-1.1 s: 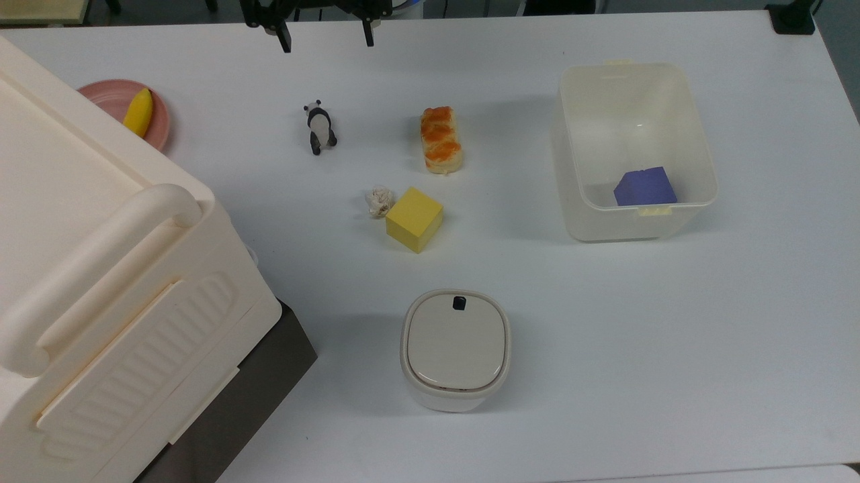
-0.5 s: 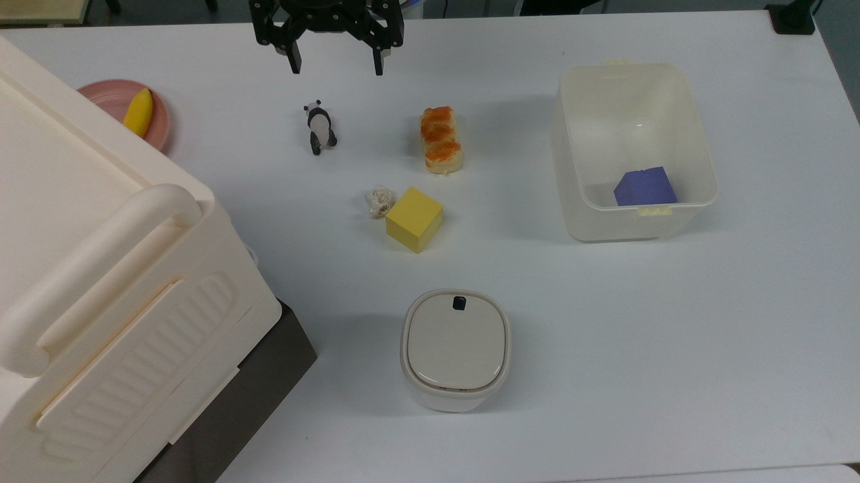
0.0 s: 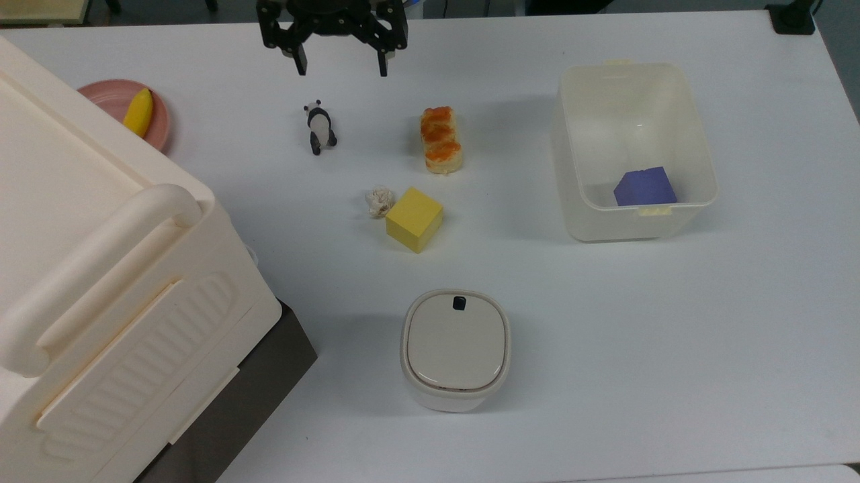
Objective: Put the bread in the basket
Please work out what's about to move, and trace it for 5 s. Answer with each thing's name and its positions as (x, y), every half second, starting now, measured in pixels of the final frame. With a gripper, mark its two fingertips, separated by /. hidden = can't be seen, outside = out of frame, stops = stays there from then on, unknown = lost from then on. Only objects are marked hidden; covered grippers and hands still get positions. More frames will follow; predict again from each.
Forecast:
toasted bread roll: (441, 140) (441, 140) (441, 140) (441, 140) (441, 140) (443, 141) (447, 145) (490, 130) (577, 98) (609, 112) (596, 170)
gripper: (306, 72)/(380, 73) (365, 93)/(432, 88) (393, 105)/(452, 96) (405, 128)/(460, 118) (412, 141)/(465, 130) (420, 148)/(468, 137) (441, 156)/(456, 153) (466, 146)/(474, 144) (585, 97)/(592, 95) (606, 100)/(633, 85) (591, 92)/(645, 64)

